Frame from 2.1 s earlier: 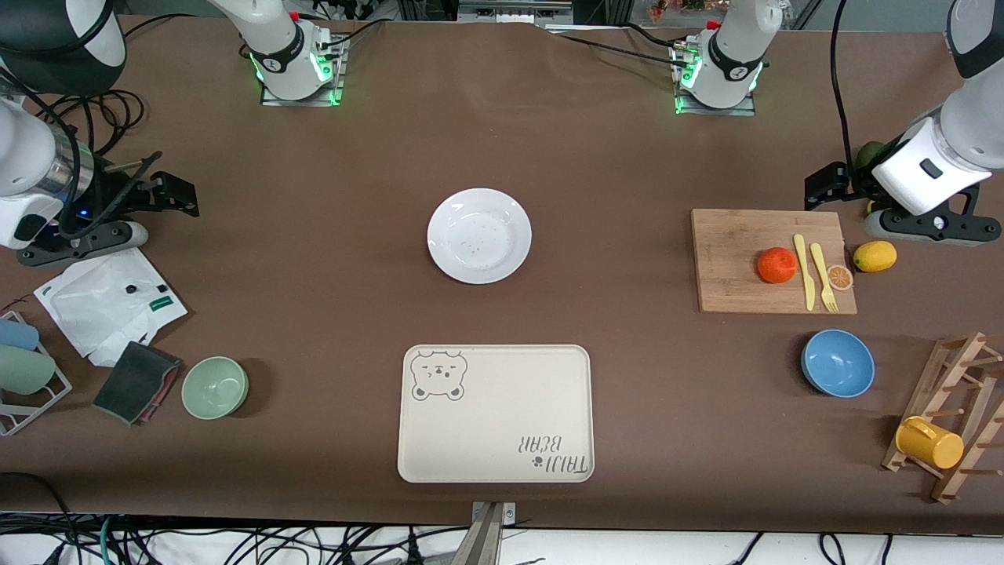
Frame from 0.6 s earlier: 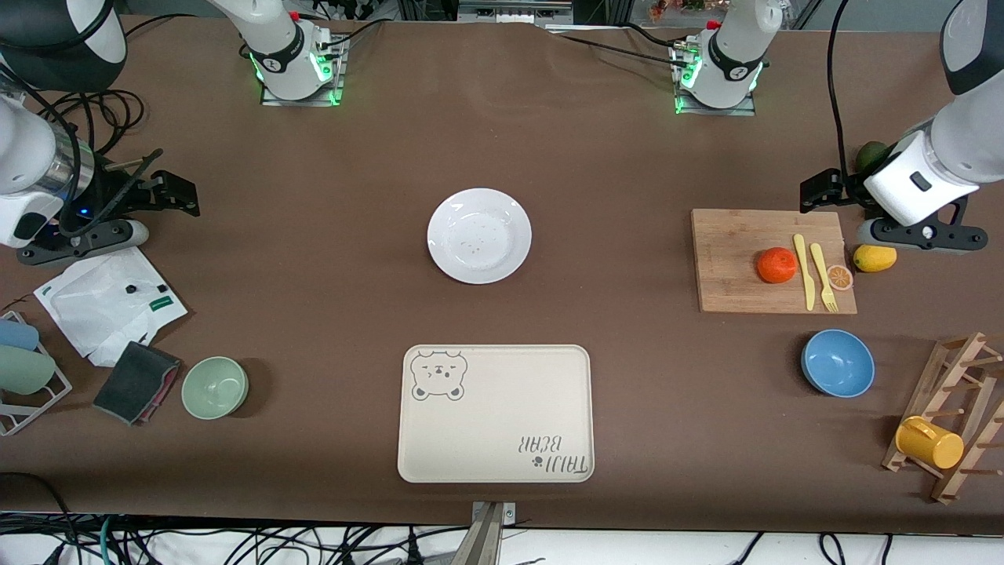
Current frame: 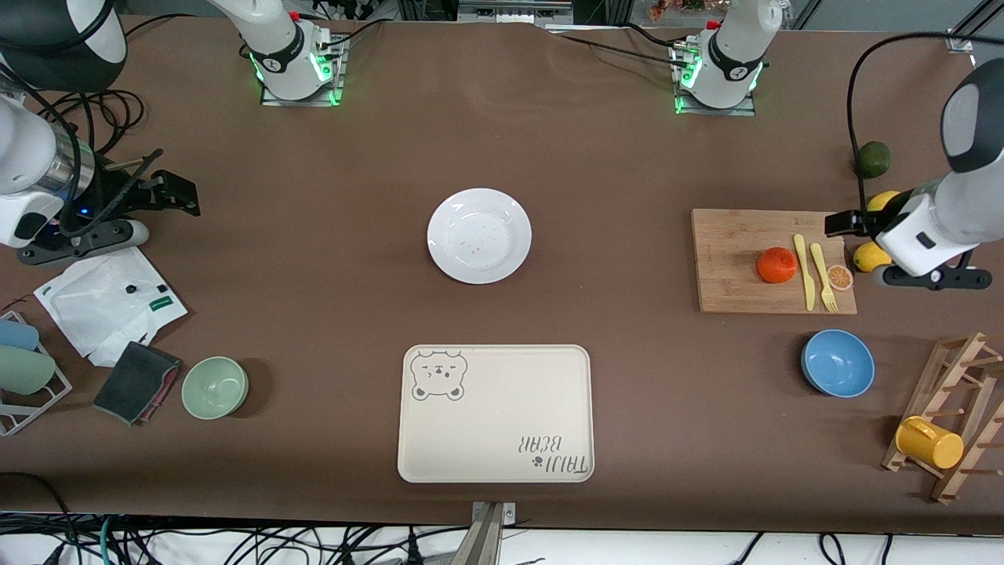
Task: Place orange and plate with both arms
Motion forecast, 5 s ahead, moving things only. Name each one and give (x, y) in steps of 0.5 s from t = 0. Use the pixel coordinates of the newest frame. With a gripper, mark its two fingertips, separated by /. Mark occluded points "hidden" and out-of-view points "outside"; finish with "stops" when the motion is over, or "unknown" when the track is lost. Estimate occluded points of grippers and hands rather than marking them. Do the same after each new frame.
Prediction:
orange fruit: (776, 265) (776, 265) (776, 265) (779, 265) (782, 265) (785, 264) (788, 264) (795, 267) (789, 262) (663, 237) (538, 212)
robot's left gripper: (830, 231)/(888, 233) (804, 252)/(855, 254) (779, 266)/(825, 270) (767, 270)/(809, 273) (768, 271)/(808, 273) (767, 269)/(807, 271) (772, 263)/(808, 265) (776, 268)/(810, 269) (773, 266)/(810, 265) (638, 249)/(674, 237) (515, 221)/(548, 204)

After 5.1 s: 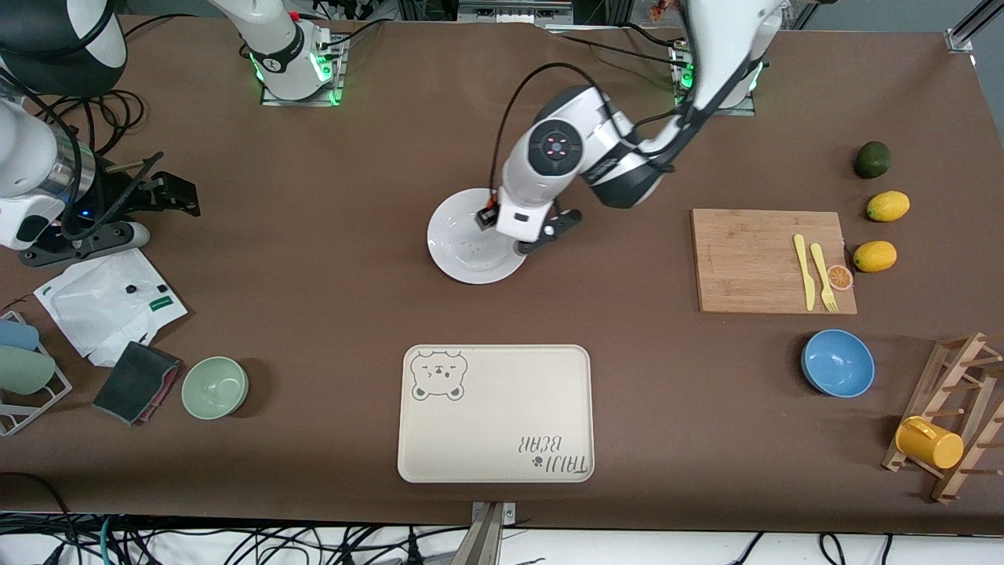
orange fruit: (507, 206) (482, 223) (482, 237) stops
robot's left gripper: (491, 220)/(522, 203) (466, 239)/(493, 223) (470, 243)/(499, 226) (466, 254)/(501, 233) (507, 270)/(547, 248) (575, 286)/(623, 271) (665, 288)/(718, 284) (741, 272)/(796, 274) (784, 244)/(845, 243) (799, 264)/(859, 264) (822, 265)/(882, 267)
robot's right gripper: (137, 226)/(195, 211) (136, 226)/(194, 211) (137, 226)/(195, 211) (137, 226)/(195, 211) (167, 230)/(221, 212) (196, 233)/(248, 217) (256, 227)/(300, 212) (329, 238)/(364, 229) (383, 244)/(411, 238) (409, 246)/(434, 243) (420, 245)/(443, 242)

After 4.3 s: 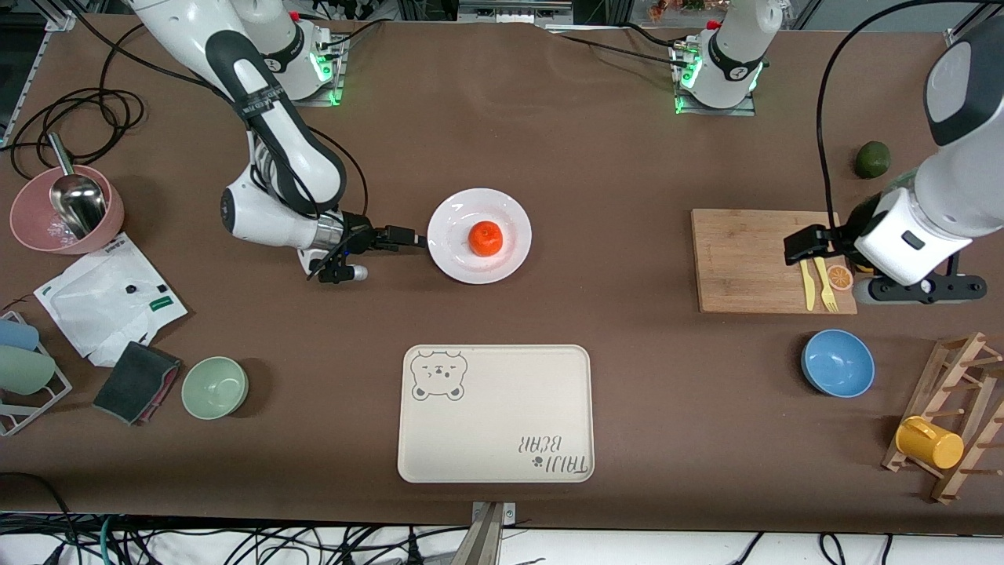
orange fruit: (485, 239) (485, 239) (485, 239) (487, 239) (492, 241) (497, 243) (500, 279) (503, 319) (506, 360) (509, 402) (508, 419)
white plate: (479, 235) (479, 235) (479, 235) (480, 236) (483, 236) (486, 237) (488, 270) (491, 307) (494, 345) (498, 387) (498, 402)
robot's left gripper: (788, 257)/(849, 256) (815, 262)/(876, 265) (811, 248)/(871, 251) (810, 227)/(871, 230) (815, 227)/(876, 230) (815, 227)/(876, 230) (812, 226)/(873, 230) (820, 225)/(881, 229) (823, 223)/(886, 226) stops
robot's right gripper: (398, 246)/(424, 242) (417, 245)/(441, 242) (423, 244)/(446, 241) (430, 242)/(450, 239) (436, 239)/(448, 237) (443, 237)/(445, 236) (444, 237)/(446, 236) (445, 277)/(446, 277) (446, 335)/(447, 335) (452, 377)/(453, 378) (455, 386)/(456, 386)

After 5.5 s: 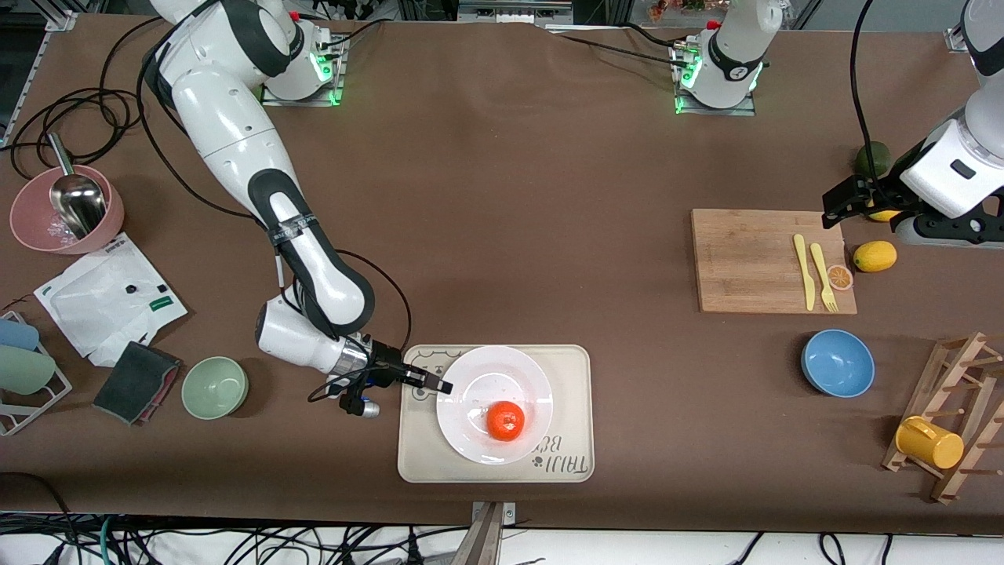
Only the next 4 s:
robot's left gripper: (826, 222)/(889, 226) (826, 222)/(889, 226) (826, 222)/(889, 226) (827, 220)/(889, 224) (844, 223)/(906, 224) stops
robot's right gripper: (450, 388)/(451, 388) (443, 384)/(454, 385) (430, 372)/(445, 371) (378, 331)/(412, 320) (274, 250)/(318, 234) (205, 215)/(258, 199) (173, 190)/(232, 176) (159, 189)/(218, 178) (162, 188)/(221, 176)

